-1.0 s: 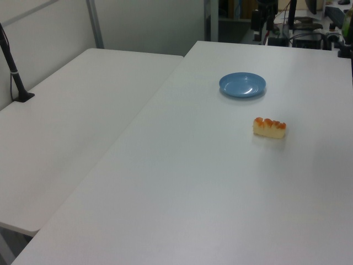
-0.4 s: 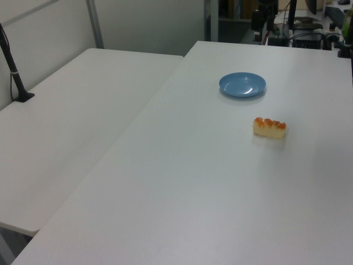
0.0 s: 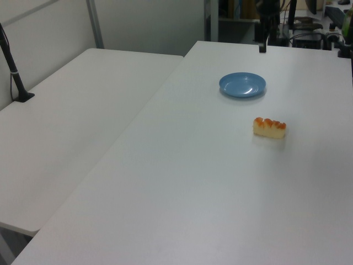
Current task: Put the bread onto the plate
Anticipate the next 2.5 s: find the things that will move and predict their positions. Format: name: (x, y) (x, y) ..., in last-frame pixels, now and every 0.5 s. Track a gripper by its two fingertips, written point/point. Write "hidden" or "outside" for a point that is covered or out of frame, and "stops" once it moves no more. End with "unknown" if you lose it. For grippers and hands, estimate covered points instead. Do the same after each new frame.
bread loaf: (269, 128) (269, 128) (269, 128) (266, 122) (257, 79) (248, 75)
gripper: (273, 41)/(263, 53) (277, 89)/(271, 104) (273, 115)/(268, 130) (270, 127)/(268, 132) (258, 72)/(256, 76) (249, 75)/(247, 81)

